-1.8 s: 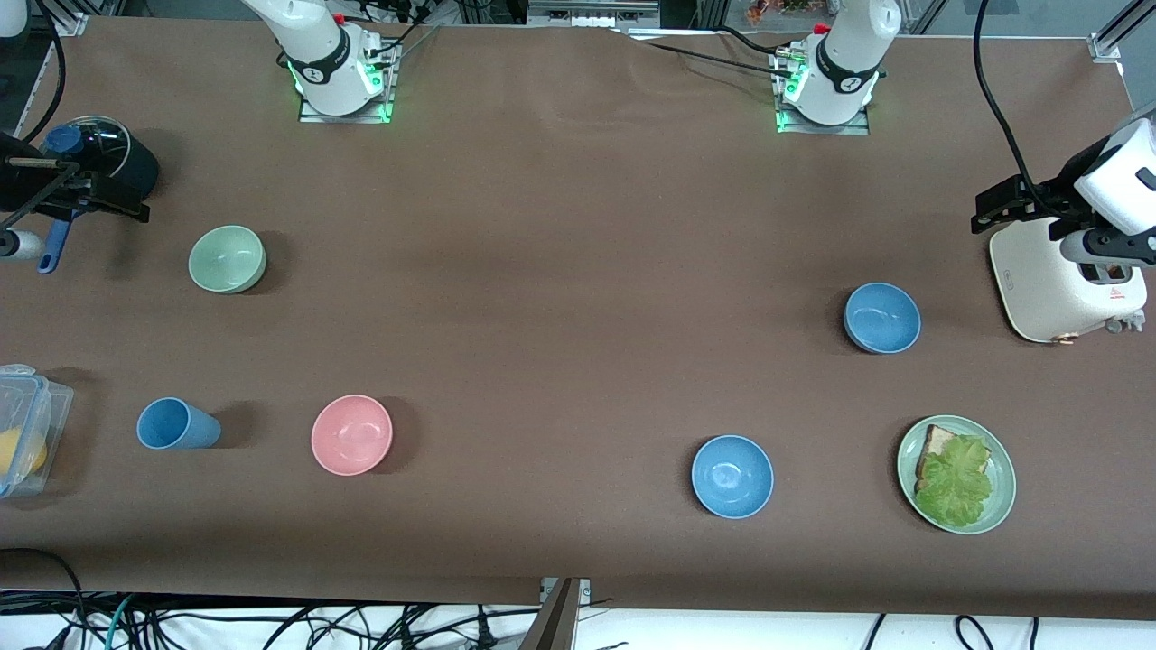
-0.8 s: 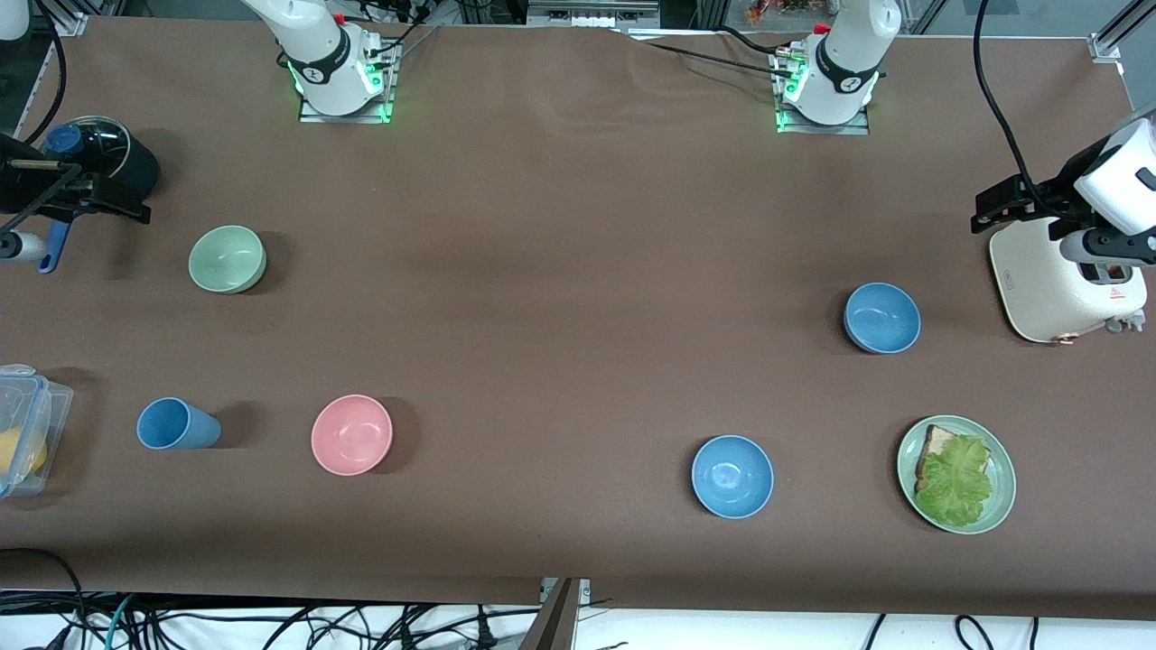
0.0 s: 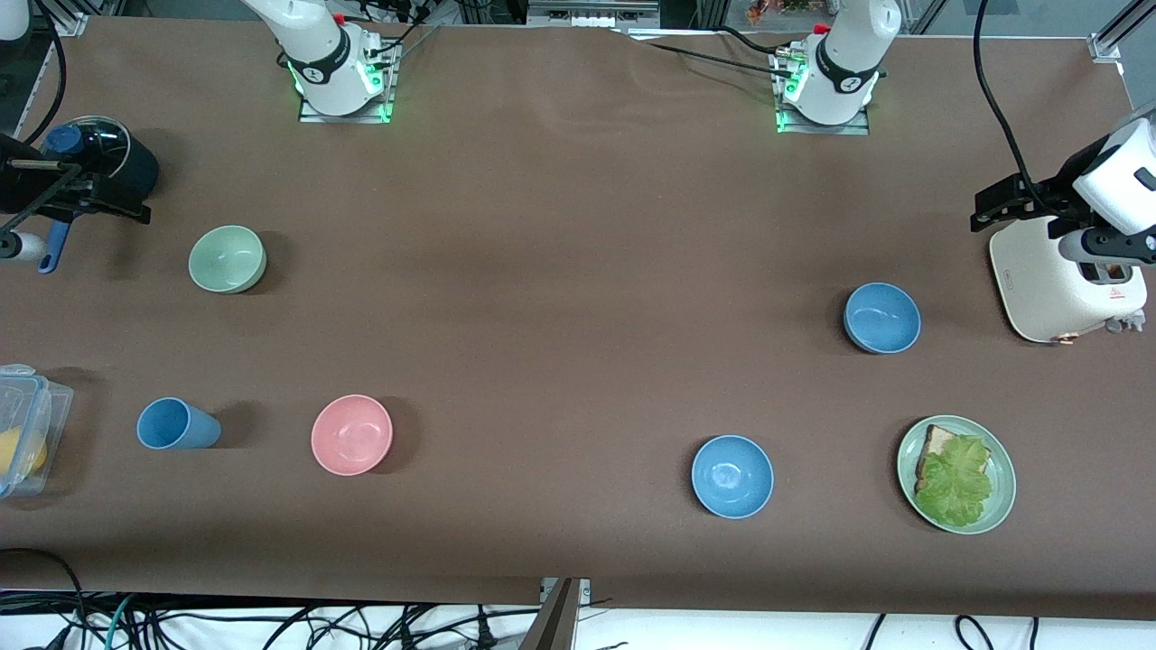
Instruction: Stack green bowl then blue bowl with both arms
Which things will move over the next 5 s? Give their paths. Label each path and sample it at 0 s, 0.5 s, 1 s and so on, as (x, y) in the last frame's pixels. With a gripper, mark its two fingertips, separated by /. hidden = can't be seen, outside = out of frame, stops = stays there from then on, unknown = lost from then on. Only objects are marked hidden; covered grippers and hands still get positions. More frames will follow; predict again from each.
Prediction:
robot's left gripper: (975, 224)/(1047, 230) (975, 224)/(1047, 230) (975, 224)/(1047, 230) (975, 224)/(1047, 230) (976, 224)/(1047, 230) (976, 224)/(1047, 230) (976, 224)/(1047, 230) (971, 224)/(1043, 230) (973, 224)/(1044, 230) (983, 235)/(1055, 239) (968, 269)/(1032, 269)
robot's right gripper: (73, 216)/(144, 217) (73, 216)/(144, 217) (72, 216)/(143, 217) (86, 230)/(152, 233) (96, 232)/(155, 239) (121, 240)/(170, 246) (147, 243)/(192, 246) (149, 244)/(194, 247) (166, 255)/(210, 257) (177, 259)/(220, 258) (163, 258)/(206, 256)

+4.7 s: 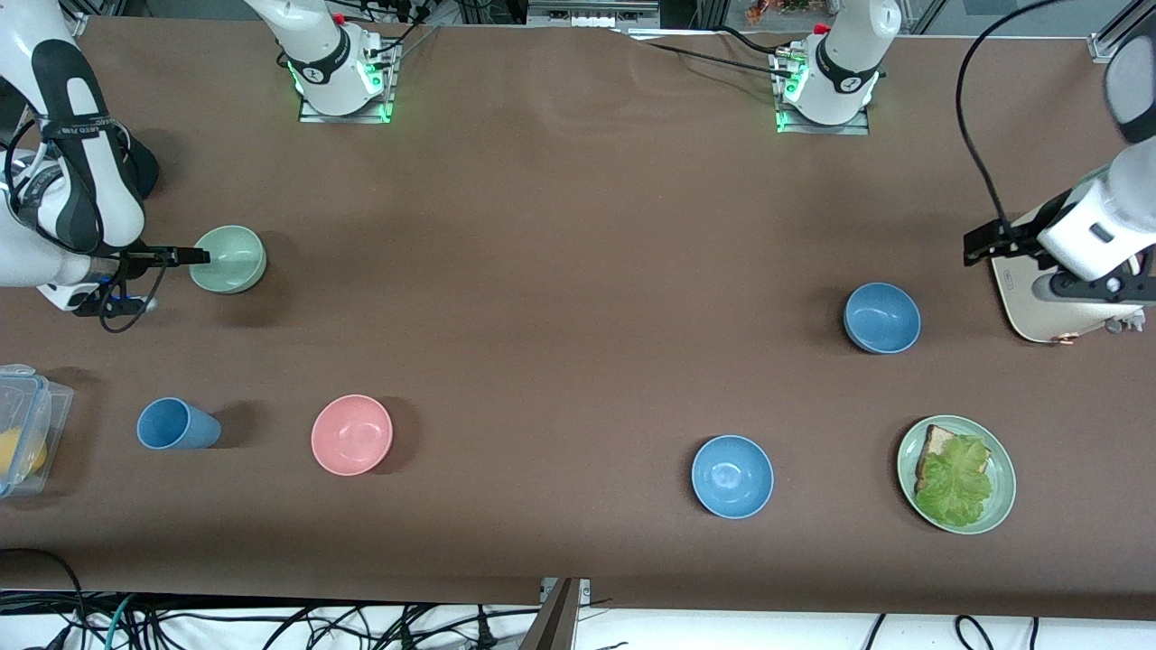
green bowl: (228, 258) (230, 257) (232, 257) (261, 260) (349, 273) (436, 286) (517, 292) (581, 285) (605, 283) stops
blue bowl: (881, 318) (881, 318) (881, 318) (881, 318) (881, 318) (881, 318) (881, 318) (878, 318) (884, 324) (853, 317) (781, 301)
robot's left gripper: (968, 259)/(1036, 262) (978, 272)/(1041, 270) (943, 291)/(1000, 289) (913, 304)/(964, 303) (895, 310)/(943, 308) (889, 319)/(931, 316) (901, 319)/(910, 318) (904, 320)/(908, 319) (917, 325)/(919, 325) (908, 329)/(911, 329) (826, 322)/(828, 321)
robot's right gripper: (163, 260)/(206, 258) (170, 255)/(212, 251) (195, 253)/(210, 251) (220, 269)/(222, 269) (310, 297)/(312, 298) (419, 284)/(421, 285) (489, 287)/(492, 287) (552, 279)/(554, 279) (577, 275)/(579, 275) (571, 278)/(591, 282) (504, 301)/(553, 307)

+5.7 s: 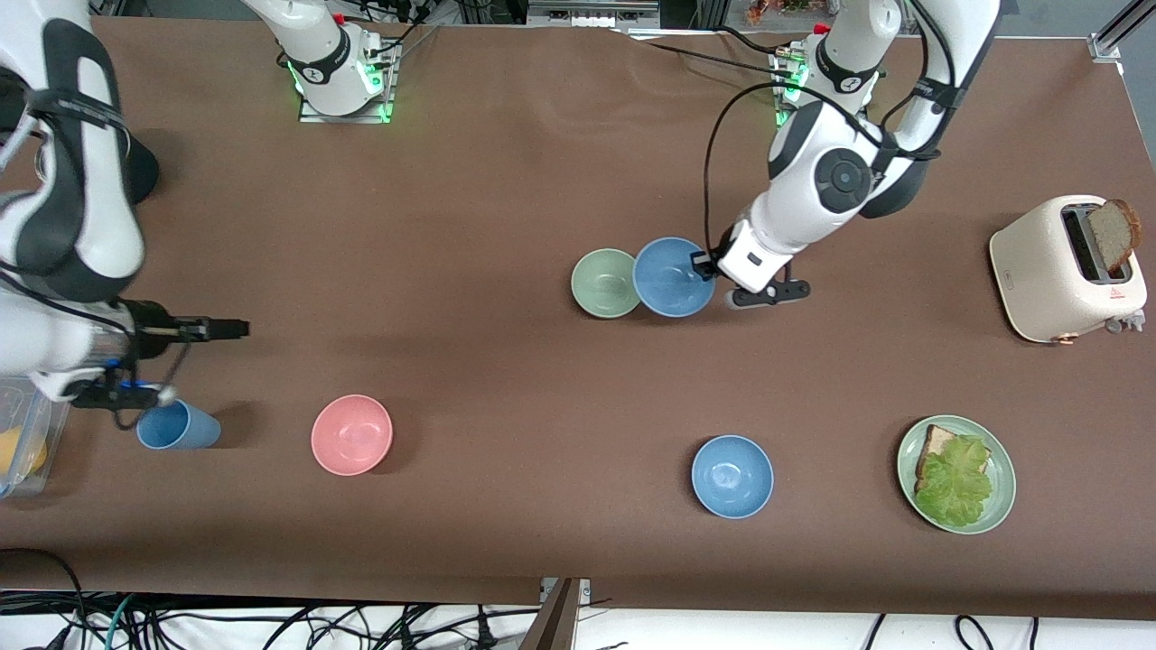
blue bowl: (674, 276) (631, 270) (615, 269) (610, 269) (609, 273) stops
robot's left gripper: (702, 275)/(704, 274) (659, 269)/(661, 269) (646, 271)/(648, 271) (640, 272)/(642, 272) (638, 273)/(641, 273) (628, 274)/(653, 274) (640, 292)/(688, 291) (765, 313)/(816, 301) (921, 254)/(984, 243) (977, 239)/(1048, 232) (963, 241)/(1034, 234)
robot's right gripper: (191, 327)/(242, 328) (87, 282)/(149, 288) (23, 244)/(96, 250) (41, 237)/(113, 238) stops

